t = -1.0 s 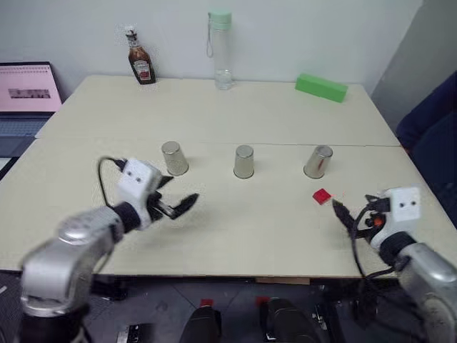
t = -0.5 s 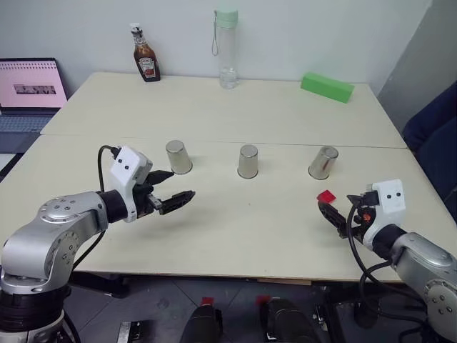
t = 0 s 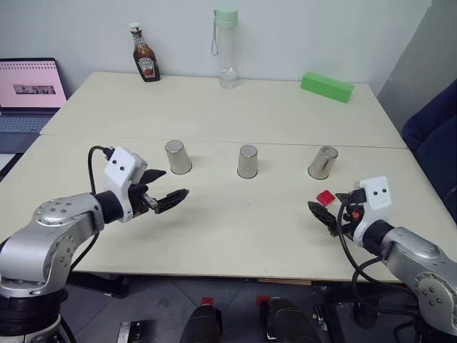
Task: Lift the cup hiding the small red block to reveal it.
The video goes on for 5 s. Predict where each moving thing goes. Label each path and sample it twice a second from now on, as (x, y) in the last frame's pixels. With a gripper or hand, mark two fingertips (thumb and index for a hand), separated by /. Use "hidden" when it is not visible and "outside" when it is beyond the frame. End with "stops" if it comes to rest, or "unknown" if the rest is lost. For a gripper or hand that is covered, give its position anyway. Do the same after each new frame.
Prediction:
small red block: (326, 197) (326, 197) (326, 197) hidden hidden hidden hidden hidden hidden hidden (256, 167)
steel cup: (323, 162) (323, 162) (328, 166) (328, 169) (319, 154) (278, 151) (250, 160) (253, 160) (256, 160) (256, 160) (226, 145)
steel cup: (248, 161) (248, 161) (248, 161) (248, 161) (251, 163) (300, 165) (333, 164) stops
left gripper: (167, 172)/(189, 190) (167, 172)/(190, 191) (168, 173)/(190, 191) (168, 173)/(189, 191) (170, 170)/(192, 189) (171, 168)/(193, 187) (177, 168)/(198, 187) (202, 165)/(223, 183) (246, 157)/(266, 171) (249, 150)/(267, 156) (214, 134)/(235, 139)
right gripper: (308, 202)/(335, 194) (306, 202)/(334, 194) (308, 204)/(335, 196) (309, 204)/(336, 197) (310, 202)/(338, 195) (311, 202)/(339, 195) (310, 201)/(336, 192) (302, 200)/(327, 185) (296, 199)/(321, 181) (302, 198)/(328, 181) (296, 196)/(321, 179)
hand on the left: outside (416, 146)/(412, 141) (342, 169)/(316, 169) (341, 172)/(318, 172) (329, 155)/(309, 152) (287, 158)/(266, 155) (292, 149)/(278, 144) (343, 114)/(338, 111) outside outside outside
hand on the right: outside outside outside outside (253, 148)/(239, 156) (305, 156)/(285, 164) (380, 173)/(356, 180) (431, 190)/(411, 196) outside outside outside

